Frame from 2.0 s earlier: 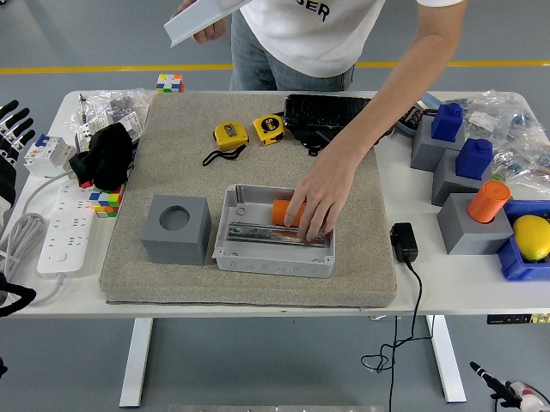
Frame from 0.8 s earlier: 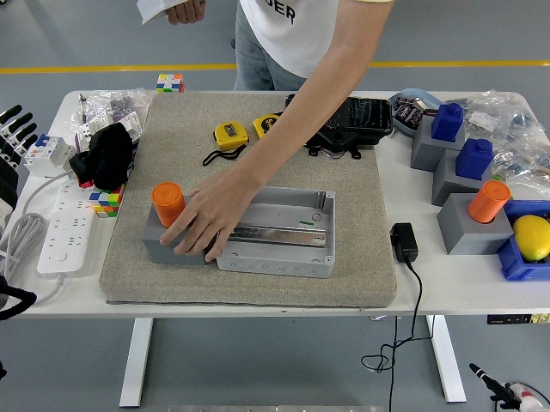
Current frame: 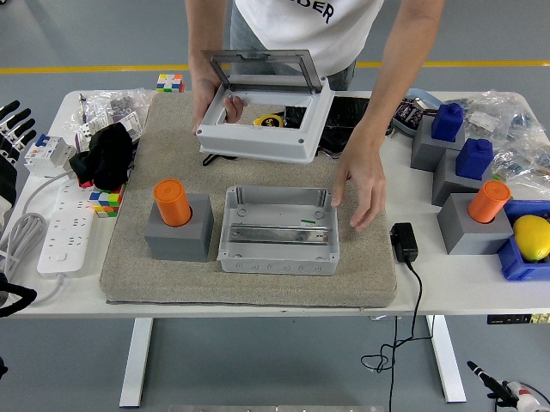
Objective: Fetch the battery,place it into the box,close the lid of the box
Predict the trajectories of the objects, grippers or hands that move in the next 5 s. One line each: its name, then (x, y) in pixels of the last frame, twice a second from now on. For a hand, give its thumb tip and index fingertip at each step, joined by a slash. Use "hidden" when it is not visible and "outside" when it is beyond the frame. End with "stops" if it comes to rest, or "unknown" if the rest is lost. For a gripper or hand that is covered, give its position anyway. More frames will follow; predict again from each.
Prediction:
box cover with transparent hinged lid: (266, 110) (282, 198) (278, 212) stops
left robot hand: (0, 117)/(18, 103) (0, 118)/(19, 105) (0, 118)/(21, 105) (0, 118)/(22, 105) (0, 112)/(24, 101) (0, 103)/(33, 91) (8, 96)/(30, 88) (0, 101)/(15, 88) (0, 101)/(26, 90) (6, 101)/(40, 94) (40, 129)/(63, 100)
human hand on the left: (230, 103)/(198, 133) (249, 130)/(221, 189) (250, 167)/(220, 209) (245, 141)/(219, 171) outside outside outside outside outside outside outside
human hand on the right: (335, 204)/(353, 225) (324, 159)/(348, 204) (319, 167)/(341, 216) (316, 162)/(346, 195) outside outside outside outside outside outside outside

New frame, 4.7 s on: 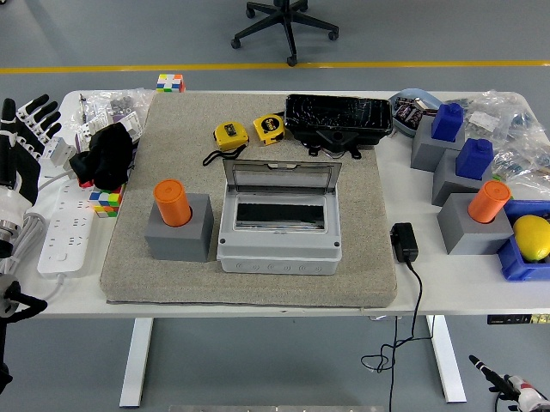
left robot hand: (9, 100)/(46, 97) (60, 148)/(74, 101) (109, 177)/(122, 123) (120, 187)/(143, 136) (131, 191)/(152, 142) (159, 172)/(168, 154) (175, 179)/(176, 158) (196, 195)/(181, 158) (209, 206)/(190, 161) (211, 200)/(192, 159) (210, 199)/(191, 163)
human hand on the left: outside outside outside (42, 67)/(40, 77) (96, 67)/(93, 77) (151, 39)/(147, 48) (213, 20)/(211, 27) (215, 26)/(213, 34) (209, 33)/(208, 41) outside outside
human hand on the right: outside outside outside outside (258, 7)/(254, 24) (252, 106)/(255, 117) (267, 157)/(266, 181) stops

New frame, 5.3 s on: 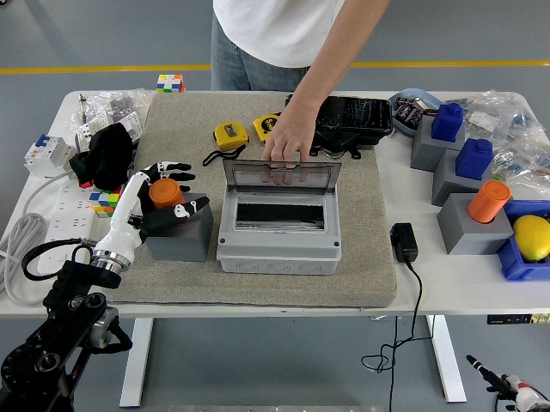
orange cylindrical battery: (169, 202) (167, 204) (170, 207) (174, 206) (174, 206) (173, 207) (172, 208) (169, 208) (162, 202) (159, 176) (167, 156)
left robot hand: (208, 199)/(190, 167) (207, 199)/(189, 172) (211, 201)/(192, 176) (213, 203)/(195, 178) (214, 203)/(195, 181) (214, 203)/(192, 188) (215, 204)/(189, 199) (213, 203)/(187, 199) (206, 193)/(181, 191) (206, 171)/(179, 166) (218, 168)/(193, 151)

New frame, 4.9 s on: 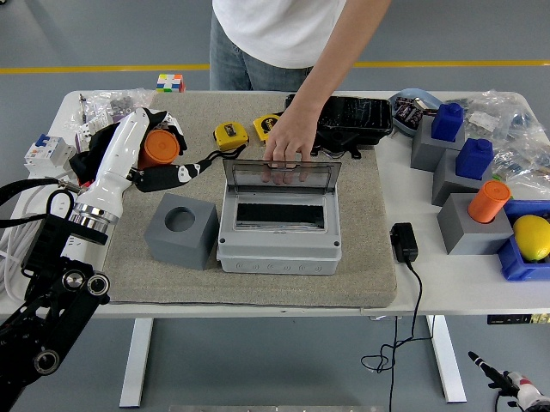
orange cylindrical battery: (158, 152) (205, 174) (246, 205) (281, 227) (287, 219) (287, 212) (292, 210) (292, 211) (290, 212) (285, 211) (284, 213)
left robot hand: (210, 161)/(182, 146) (249, 197)/(236, 170) (282, 230)/(276, 203) (310, 255)/(309, 228) (315, 245)/(315, 219) (316, 238)/(314, 212) (321, 235)/(320, 209) (330, 237)/(320, 209) (335, 238)/(317, 210) (334, 235)/(312, 210) (338, 236)/(312, 211)
human hand on the right: (266, 157)/(265, 181) (266, 157)/(265, 181) (265, 157)/(265, 181) (265, 157)/(265, 181) (265, 157)/(264, 180) (264, 155)/(262, 178) (260, 154)/(269, 178) (260, 141)/(266, 174) (260, 130)/(263, 171) stops

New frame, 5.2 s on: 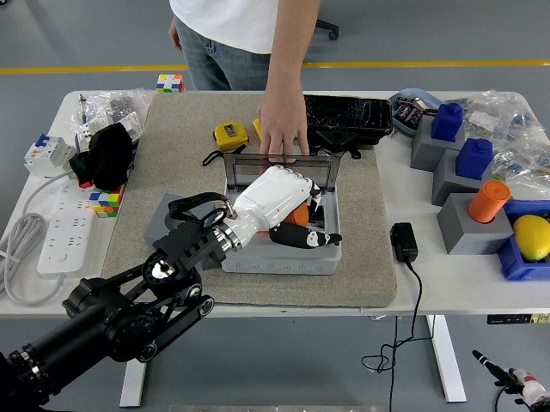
left robot hand: (341, 237)/(312, 212) (345, 239)/(313, 213) (350, 237)/(316, 212) (353, 239)/(318, 214) (354, 242)/(320, 218) (356, 244)/(332, 213) (361, 241)/(353, 191) (366, 232)/(365, 159) (377, 234)/(381, 148) (379, 234)/(384, 147) (376, 224)/(379, 138)
human hand on the left: (178, 39)/(179, 49) (178, 40)/(178, 50) (177, 42)/(178, 51) (176, 42)/(178, 52) (175, 43)/(177, 53) (174, 44)/(177, 54) (177, 42)/(180, 52) (187, 36)/(189, 45) (204, 31)/(206, 39) (219, 22)/(220, 29) (225, 9)/(225, 16)
human hand on the right: (260, 130)/(263, 172) (260, 130)/(263, 173) (260, 130)/(263, 174) (260, 130)/(263, 176) (260, 130)/(263, 178) (260, 130)/(263, 179) (278, 131)/(284, 171) (323, 133)/(335, 149) (383, 170)/(390, 185) (355, 201)/(357, 221) (313, 206)/(306, 233)

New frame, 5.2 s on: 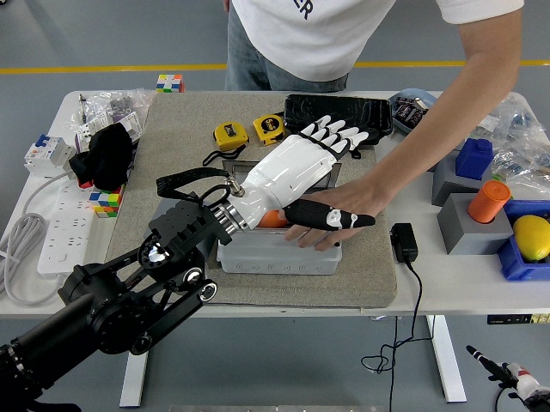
left robot hand: (375, 221)/(376, 135) (367, 211)/(367, 127) (357, 201)/(353, 120) (359, 206)/(356, 127) (360, 205)/(357, 125) (361, 204)/(359, 123) (347, 197)/(342, 125) (330, 190)/(320, 129) (313, 187)/(300, 139) (304, 192)/(290, 149) (300, 200)/(286, 158)
human hand on the left: (228, 4)/(228, 11) (222, 11)/(222, 19) (219, 12)/(219, 20) (217, 12)/(217, 20) (215, 12)/(216, 20) (215, 21)/(215, 29) (206, 37)/(208, 46) (200, 46)/(204, 55) stops
human hand on the right: (297, 209)/(286, 238) (312, 199)/(305, 225) (295, 197)/(280, 227) (265, 202)/(239, 228) (245, 210)/(219, 243) (311, 106)/(301, 130) (290, 141)/(290, 168) (281, 157)/(289, 181) (279, 157)/(283, 180) (278, 154)/(282, 181) (277, 150)/(282, 181)

